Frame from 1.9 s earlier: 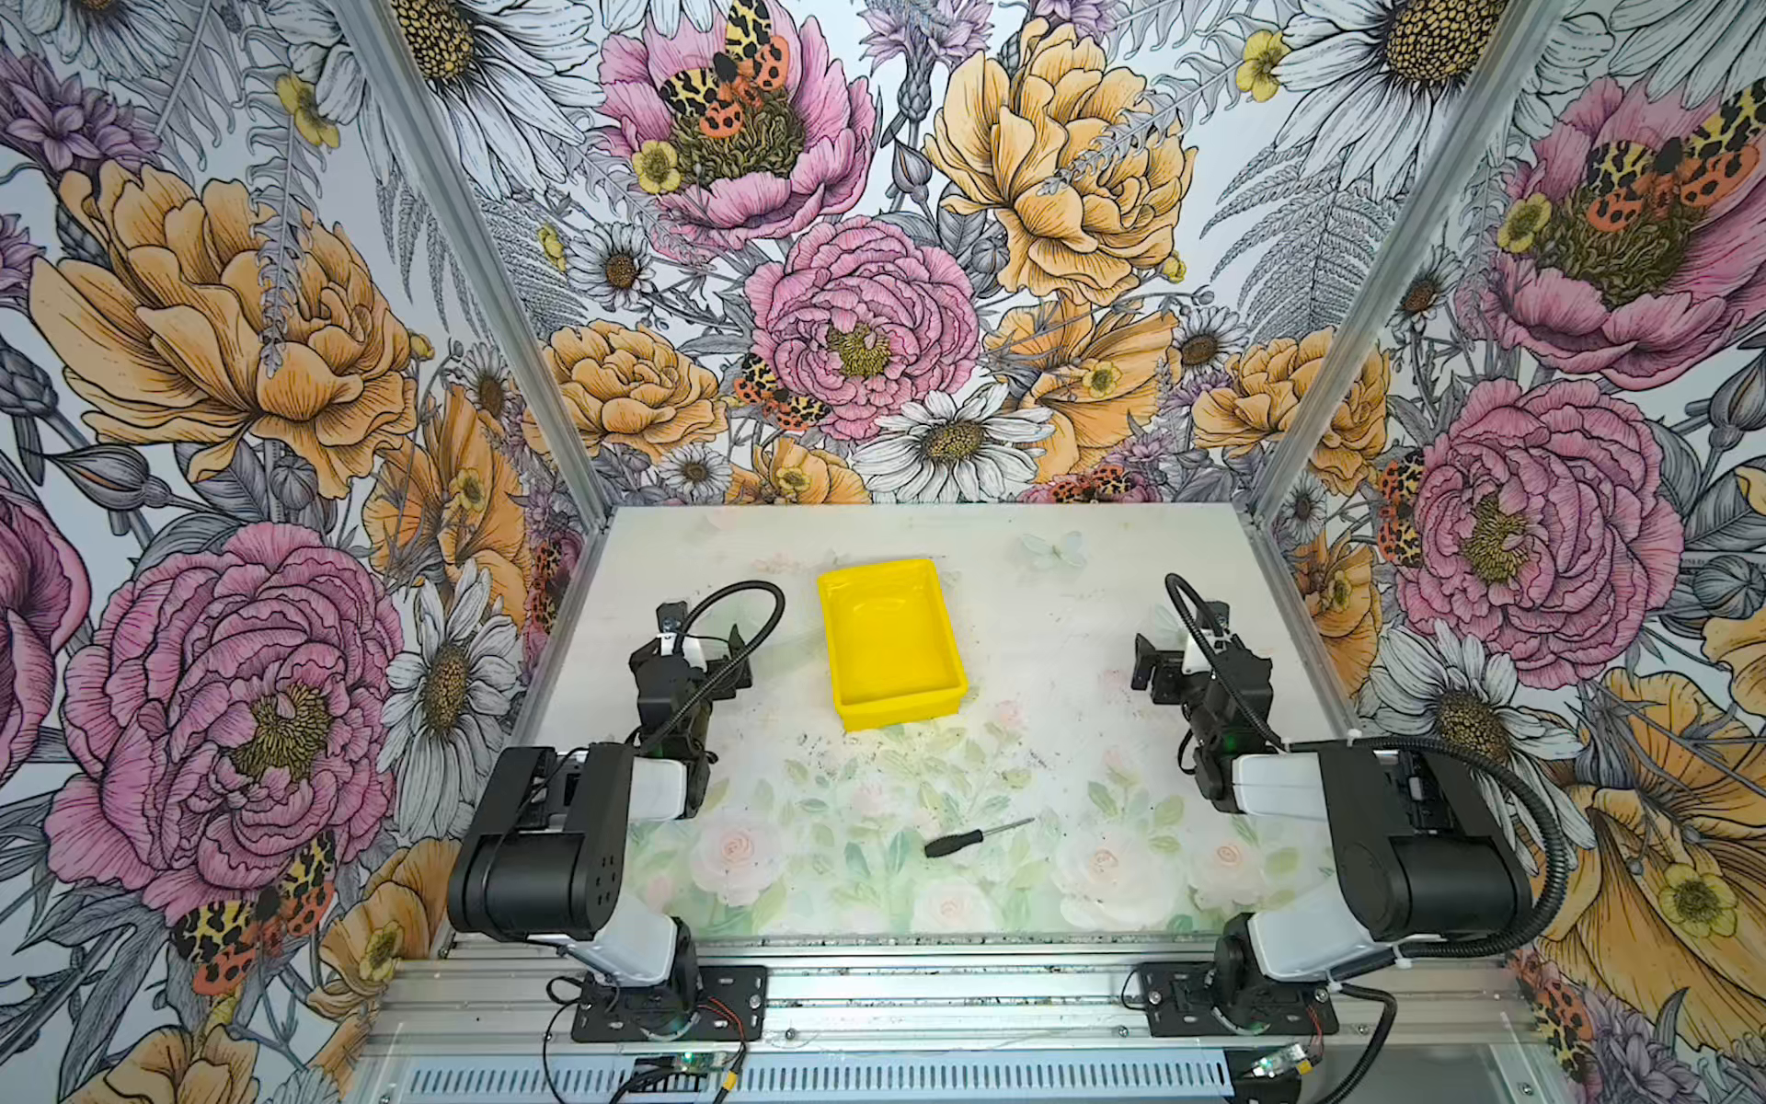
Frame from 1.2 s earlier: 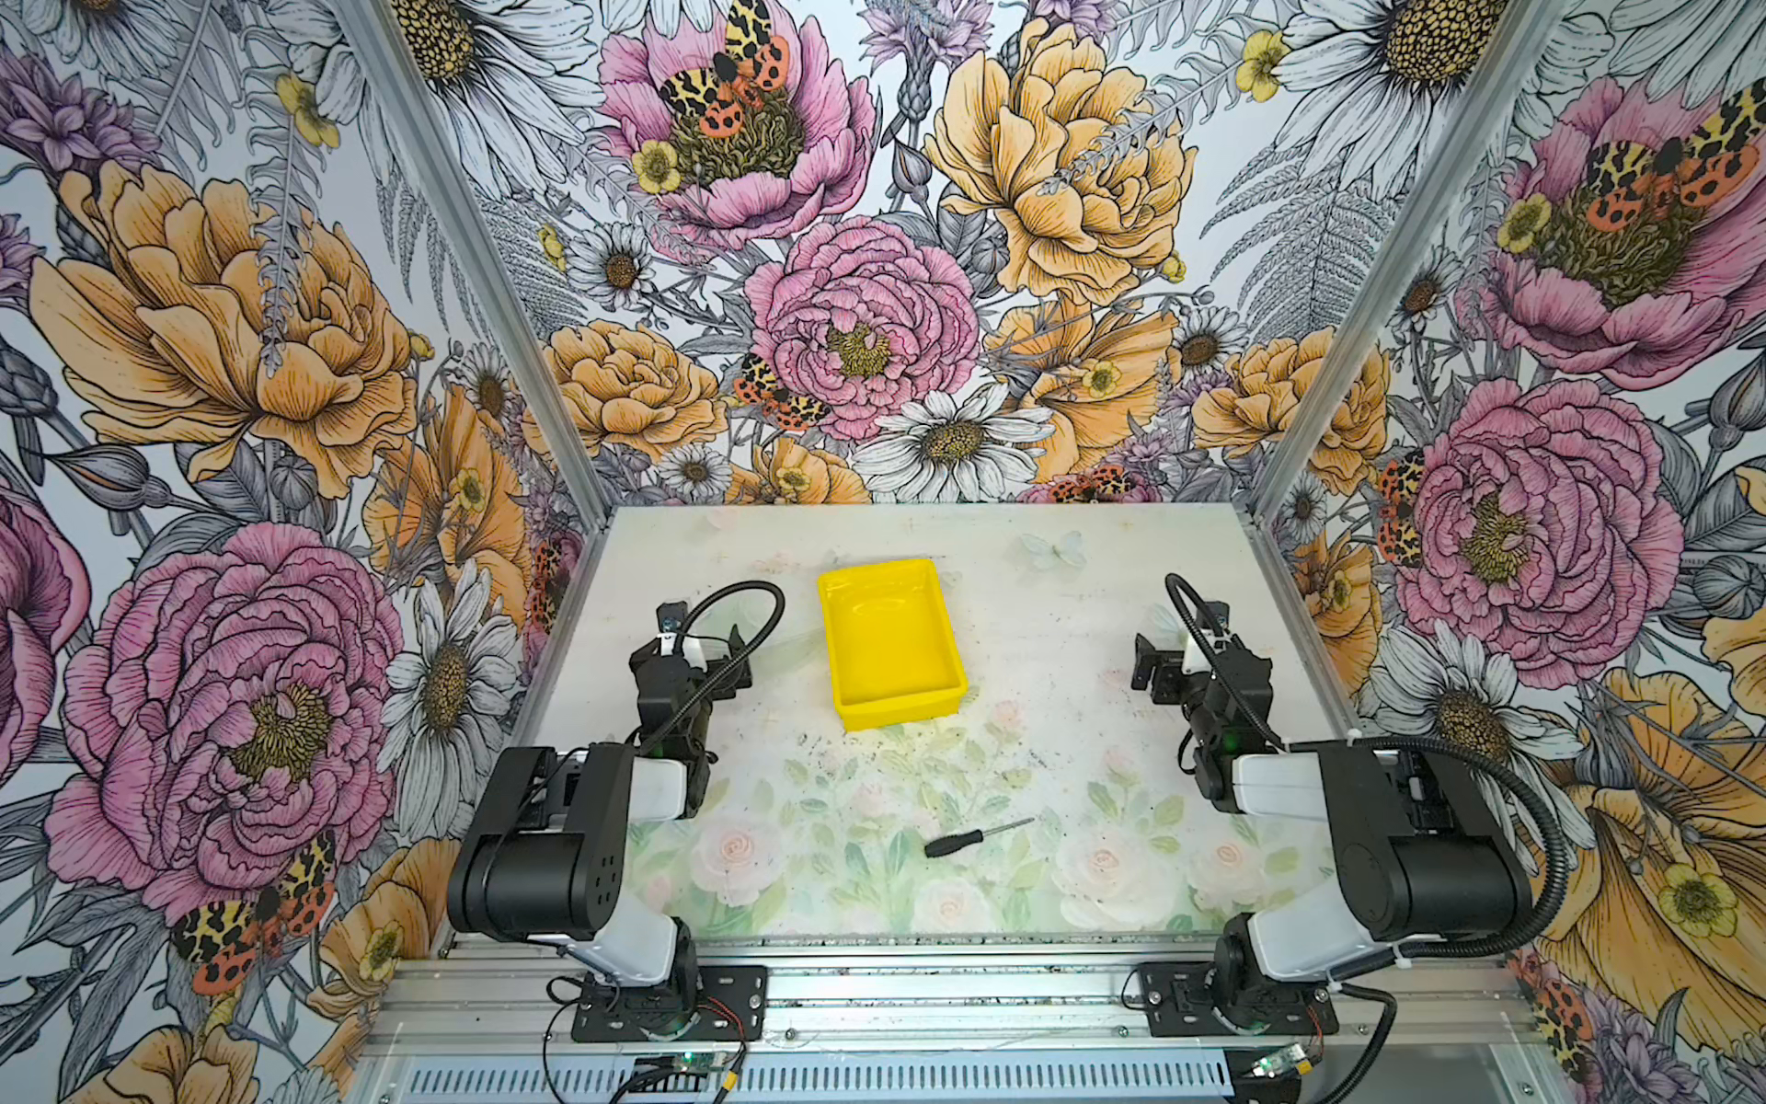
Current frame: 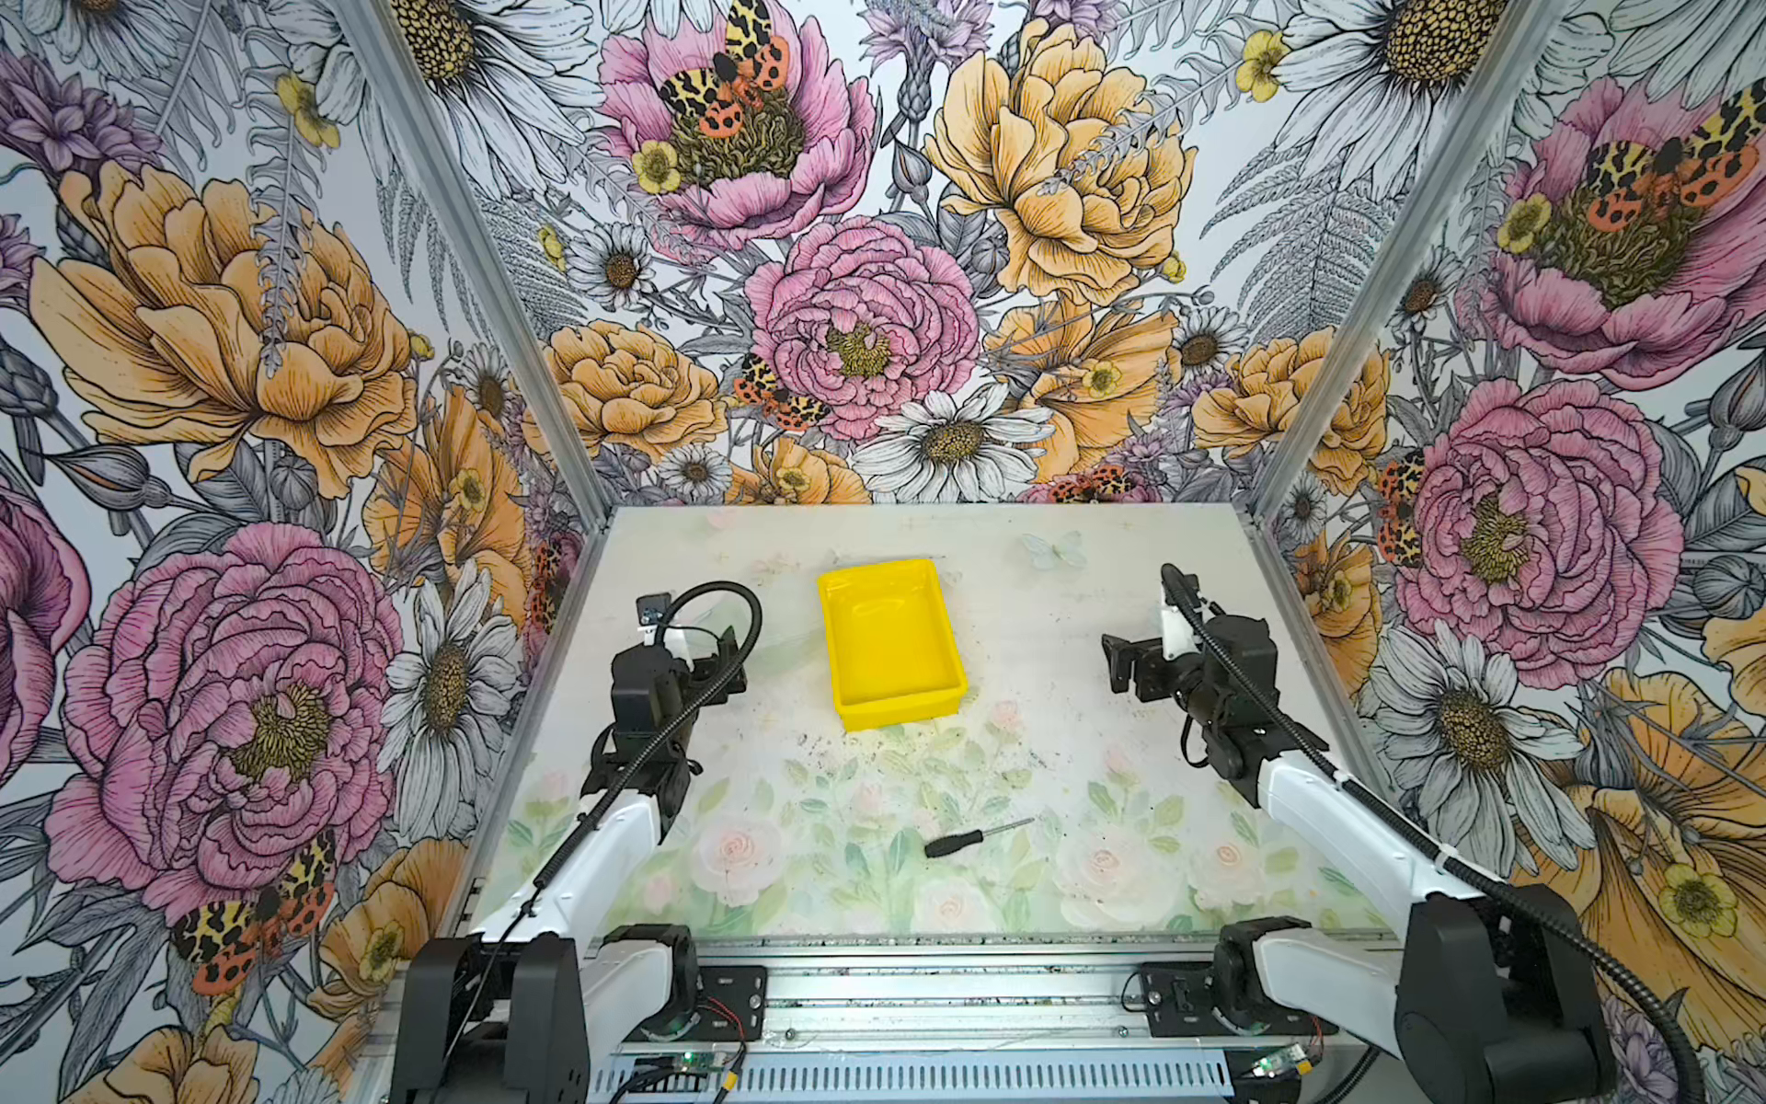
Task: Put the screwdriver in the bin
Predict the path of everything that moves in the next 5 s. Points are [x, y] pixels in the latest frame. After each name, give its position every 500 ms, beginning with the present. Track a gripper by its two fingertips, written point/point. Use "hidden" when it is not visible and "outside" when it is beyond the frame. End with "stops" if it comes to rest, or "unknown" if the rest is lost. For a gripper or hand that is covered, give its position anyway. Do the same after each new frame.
black-handled screwdriver: [971, 836] [971, 836] [971, 836] [971, 836] [971, 836] [971, 836] [971, 836] [971, 836] [968, 836] [968, 816] [955, 721]
left gripper: [720, 638]/[734, 638] [753, 654]/[767, 654] [762, 651]/[773, 651] [772, 665]/[783, 666] [772, 669]/[783, 671] [766, 673]/[777, 673] [748, 671]/[760, 671] [732, 668]/[743, 668] [723, 668]/[734, 668] [731, 674]/[742, 674] [737, 677]/[748, 677]
right gripper: [1101, 640]/[1109, 635] [1029, 693]/[1038, 687] [974, 734]/[982, 726] [951, 795]/[958, 785] [949, 831]/[952, 816] [949, 856]/[945, 833] [944, 857]/[935, 835] [937, 851]/[924, 833] [933, 845]/[924, 831] [929, 811]/[924, 798] [906, 688]/[912, 674]

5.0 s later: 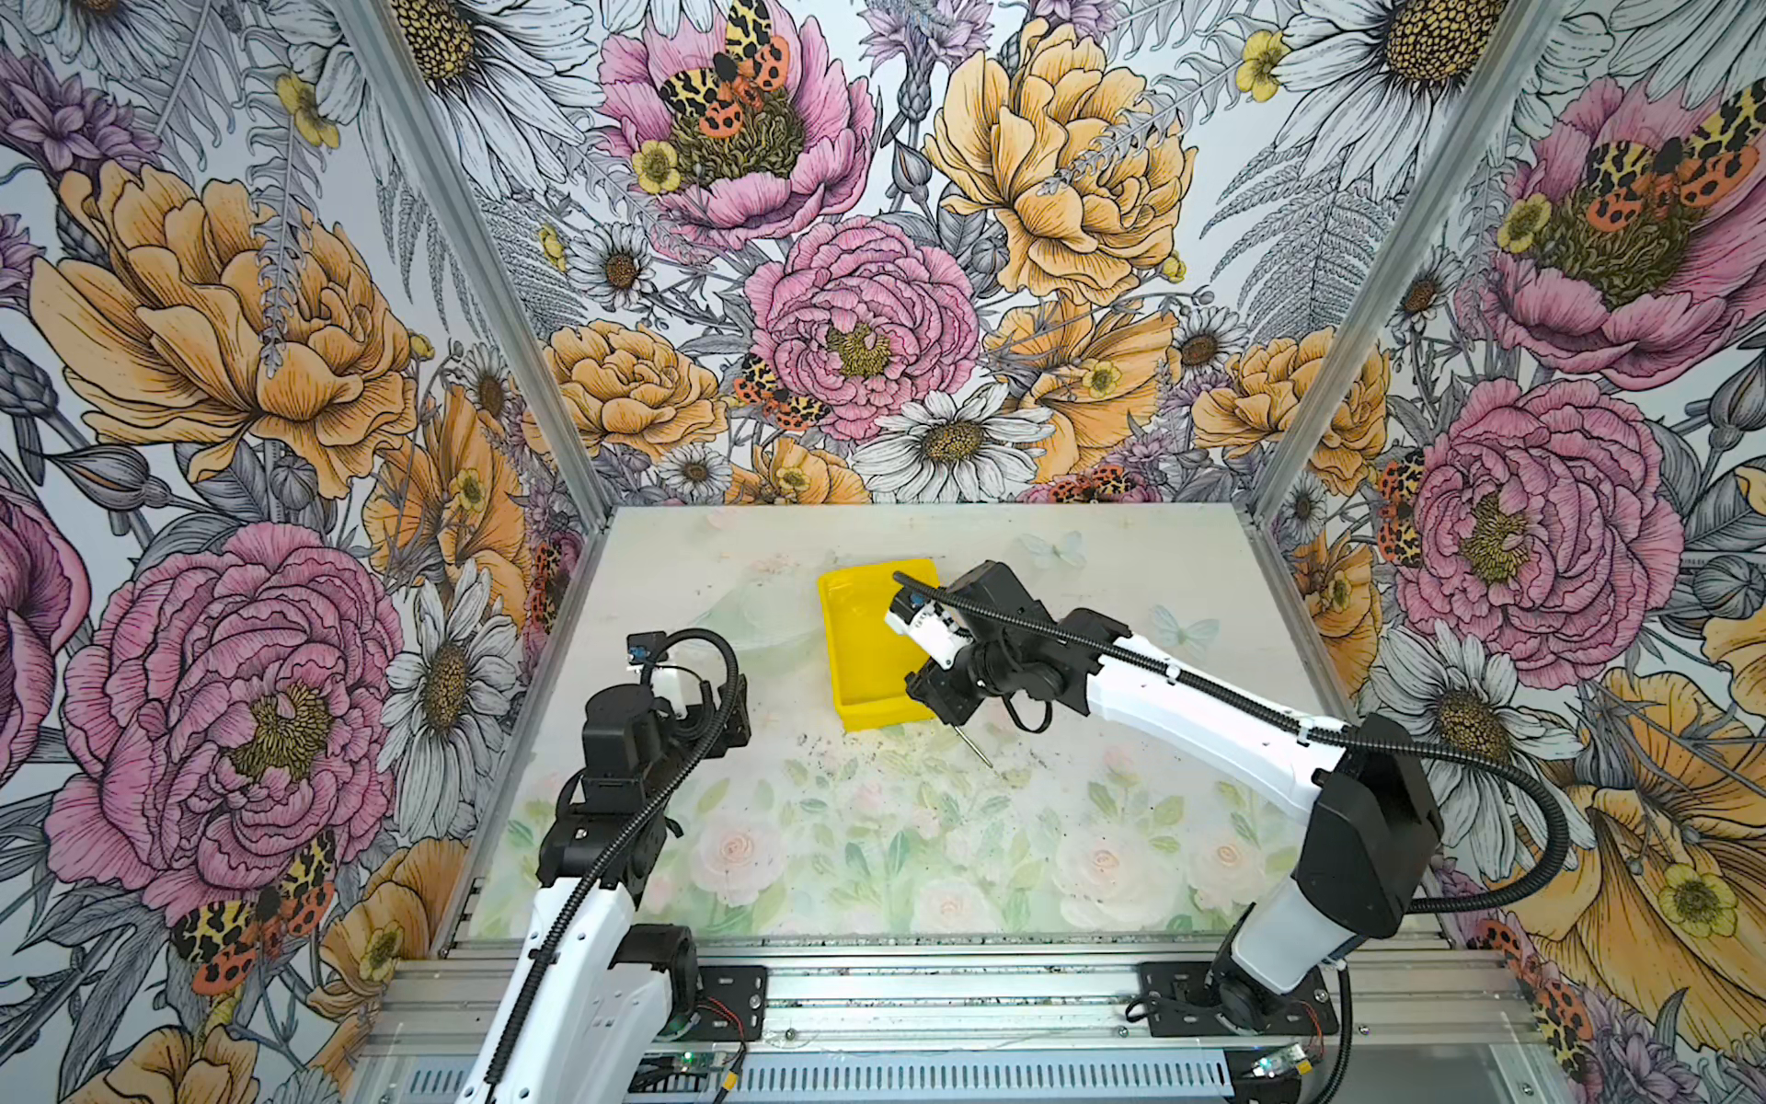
black-handled screwdriver: [958, 726] [916, 651] [889, 635] [882, 638] stops
left gripper: [734, 676]/[745, 676] [773, 682]/[784, 684] [807, 696]/[815, 702] [821, 704]/[830, 709] [821, 702]/[830, 707] [810, 696]/[818, 702] [798, 690]/[806, 696] [772, 685]/[783, 688] [742, 679]/[753, 680] [733, 672]/[745, 672] [725, 665]/[738, 665]
right gripper: [908, 693]/[913, 679] [886, 615]/[897, 604] [866, 593]/[881, 588] [866, 603]/[883, 597] [869, 606]/[886, 598] [884, 595]/[897, 580] [899, 583]/[907, 562] [964, 639]/[972, 619] [1066, 664]/[1077, 652] [1102, 660]/[1113, 648] [1132, 654]/[1143, 642]

